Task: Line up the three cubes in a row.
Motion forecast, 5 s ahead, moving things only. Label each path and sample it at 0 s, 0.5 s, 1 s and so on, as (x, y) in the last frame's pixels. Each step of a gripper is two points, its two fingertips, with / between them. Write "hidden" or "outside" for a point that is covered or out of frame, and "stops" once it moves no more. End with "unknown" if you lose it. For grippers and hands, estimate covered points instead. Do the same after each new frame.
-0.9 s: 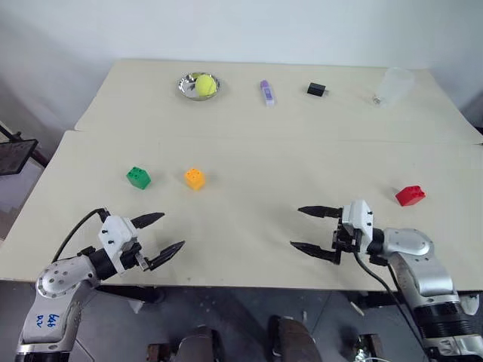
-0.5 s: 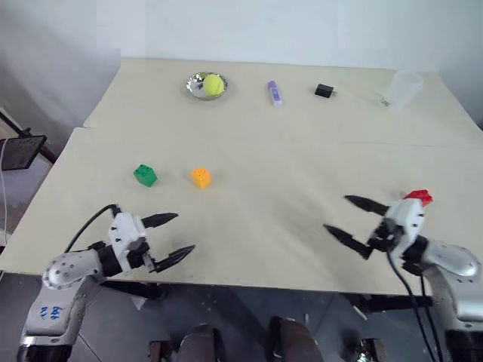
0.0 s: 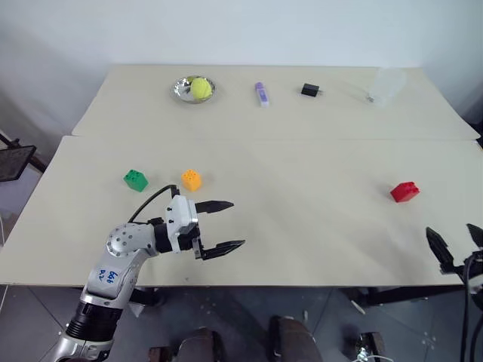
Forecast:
red toy block: (405, 192) (416, 196) (350, 191) (304, 194) (300, 200) (297, 206) stops
green toy block: (136, 180) (144, 177) (138, 179) (137, 179) (138, 179) (138, 179) (135, 180) (152, 187) (235, 208) (255, 203) (253, 199)
left gripper: (234, 204)/(246, 241) (238, 207)/(249, 242) (227, 207)/(240, 240) (193, 212)/(211, 238) (124, 223)/(152, 232) (56, 233)/(94, 227) (112, 186)/(141, 191) (143, 183)/(159, 189) (232, 199)/(238, 213) (255, 187)/(259, 211) (230, 172)/(236, 201)
right gripper: (466, 223)/(426, 226) (425, 189)/(397, 189) (353, 182)/(339, 193) (307, 182)/(300, 202) (309, 184)/(302, 211) (312, 186)/(303, 220) (304, 185)/(299, 223) (306, 189)/(300, 226) (329, 196)/(322, 232) (339, 200)/(330, 237) (332, 195)/(322, 233)

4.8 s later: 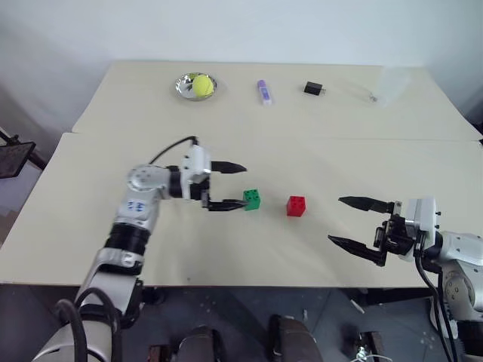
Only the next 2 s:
orange toy block: hidden hidden (200, 177) (197, 181) (203, 193)
left gripper: (248, 170)/(249, 203) (203, 174)/(215, 198) (158, 179)/(182, 193) (188, 178)/(205, 189) (200, 187)/(209, 201)
right gripper: (338, 198)/(328, 236) (324, 190)/(314, 227) (309, 181)/(300, 219) (310, 196)/(301, 234) (317, 202)/(307, 238)

